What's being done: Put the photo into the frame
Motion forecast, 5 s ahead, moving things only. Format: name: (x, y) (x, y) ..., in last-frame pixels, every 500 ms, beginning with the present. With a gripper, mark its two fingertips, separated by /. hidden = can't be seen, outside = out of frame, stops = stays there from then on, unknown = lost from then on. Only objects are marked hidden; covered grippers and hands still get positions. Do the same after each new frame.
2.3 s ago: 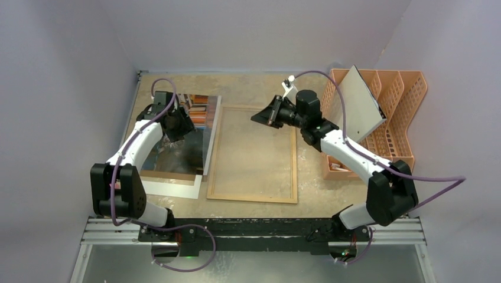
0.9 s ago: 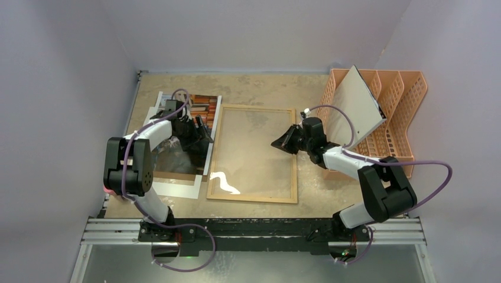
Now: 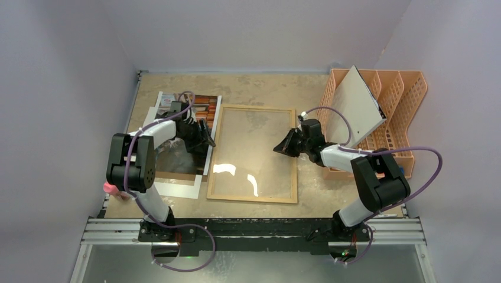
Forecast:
robot's left gripper: (204, 150)/(215, 145) (207, 149)/(216, 145) (209, 148)/(218, 144) (210, 148)/(217, 145) (210, 147)/(216, 145) (211, 147)/(217, 145) (212, 147)/(221, 143) (217, 149)/(225, 144) (219, 148)/(228, 142) (207, 142)/(222, 137) (182, 161)/(197, 155)
robot's right gripper: (274, 149)/(274, 149) (276, 150)/(276, 150) (272, 148)/(272, 148) (269, 148)/(274, 150) (268, 147)/(278, 152) (278, 146)/(292, 153) (286, 145)/(301, 151) (281, 147)/(297, 153) (284, 144)/(300, 150) (278, 124)/(294, 130) (232, 137)/(243, 142)

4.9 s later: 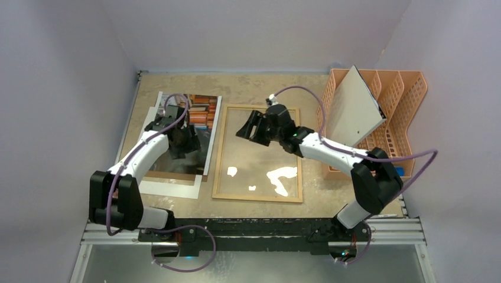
robot's left gripper: (186, 156)/(200, 150) (171, 174)/(180, 168) (173, 187)/(180, 181) (180, 184)/(183, 181) (182, 182)/(184, 181) stops
robot's right gripper: (237, 134)/(248, 139) (197, 166)/(210, 169) (187, 179)/(200, 181) (194, 183)/(206, 185) (193, 184)/(205, 187) (193, 185)/(203, 188) (195, 179)/(206, 182) (192, 180)/(202, 185) (189, 180)/(196, 183) stops

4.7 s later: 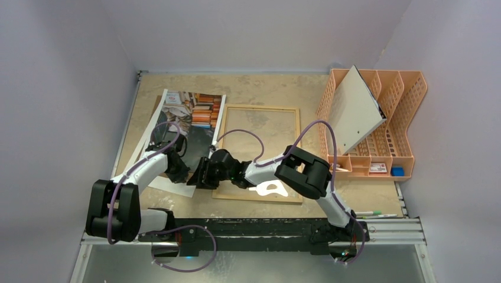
white mat border: (171, 147) (175, 147) (177, 148) (178, 148) (178, 148) (178, 148) (177, 147) (177, 147) (178, 146) (180, 144) (182, 142)
robot's left gripper: (185, 183)/(186, 182) (191, 182)/(192, 180) (198, 181)/(201, 180) (184, 176)/(189, 172) (183, 187)/(185, 185) (184, 187)/(186, 186) (185, 187)/(186, 186) (185, 187)/(186, 186) (185, 186)/(186, 186) (172, 159)/(177, 156) (166, 151)/(174, 147)
robot's right gripper: (188, 184)/(196, 187) (194, 181)/(201, 184) (199, 181)/(208, 184) (199, 182)/(208, 185) (197, 183)/(207, 186) (197, 183)/(205, 187) (197, 183)/(204, 186) (188, 183)/(197, 186) (195, 186)/(197, 187) (191, 181)/(191, 181) (205, 177)/(205, 177)

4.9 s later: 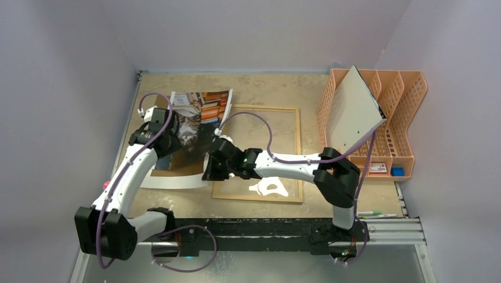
photo of cat and books: (191, 128) (193, 121) (195, 114) (197, 109) (198, 113) stops
white mat border: (181, 142) (193, 138) (206, 133) (220, 134) (240, 142) (257, 147) (258, 151) stops
robot's left gripper: (166, 151)/(175, 147) (166, 146)/(174, 141) (158, 141)/(167, 135) (161, 134)/(170, 128) (174, 134)/(182, 129) (175, 135)/(183, 131) (175, 135)/(182, 131) (176, 134)/(183, 130) (176, 134)/(183, 130) (177, 135)/(185, 130) (181, 135)/(191, 129)
robot's right gripper: (203, 178)/(203, 178) (201, 161)/(201, 161) (207, 151)/(207, 151) (225, 155)/(225, 155) (259, 166)/(259, 166) (286, 179)/(286, 179) (288, 185)/(288, 185) (287, 185)/(287, 185) (287, 184)/(296, 184) (288, 171)/(302, 173) (275, 164)/(286, 165)

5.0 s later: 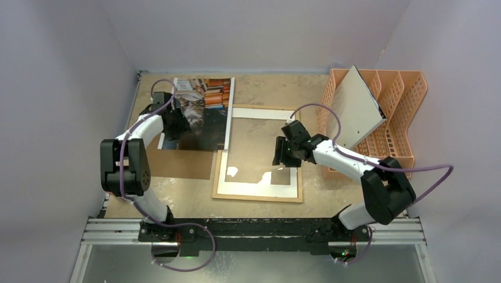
photo of cat and books: (198, 113) (198, 113) (198, 113) (197, 113) (196, 111) (212, 97) (222, 99) (227, 100) (229, 99) (229, 96) (226, 88)
robot's left gripper: (180, 136)/(191, 130) (169, 146)/(179, 141) (169, 147)/(179, 142) (171, 147)/(181, 142) (172, 147)/(182, 142) (160, 113)/(177, 101) (180, 109)/(193, 93) (204, 122)/(206, 101) (213, 118)/(212, 103) (213, 105)/(213, 102) (213, 99)/(213, 98)
robot's right gripper: (274, 163)/(285, 165) (251, 139)/(260, 141) (228, 132)/(236, 134) (220, 134)/(225, 135) (219, 137)/(219, 137) (216, 103)/(216, 103) (229, 87)/(229, 87) (230, 90)/(230, 90) (231, 94)/(231, 94) (233, 99)/(233, 99) (235, 98)/(241, 102)

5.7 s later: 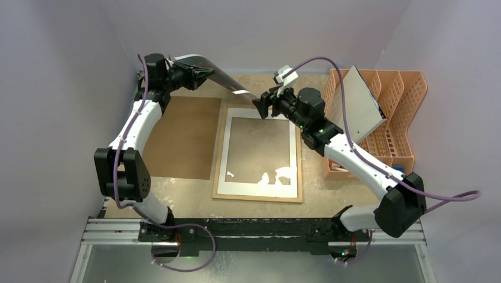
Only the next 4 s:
photo of cat and books: (221, 77) (223, 80) (224, 81) (229, 86) (233, 96) (216, 106) (219, 131) (234, 144) (250, 148)
robot's left gripper: (213, 71)/(213, 70) (214, 72)/(214, 70) (215, 71)/(215, 70) (216, 69)/(216, 68) (217, 70)/(214, 51) (196, 38)/(200, 24) (185, 48)/(195, 36) (188, 89)/(200, 78) (191, 107)/(202, 96)
robot's right gripper: (253, 100)/(268, 89) (250, 98)/(263, 84) (248, 106)/(259, 94) (246, 100)/(246, 100) (245, 102)/(245, 102) (232, 118)/(232, 118) (230, 113)/(230, 113) (261, 136)/(261, 136) (276, 141)/(276, 141)

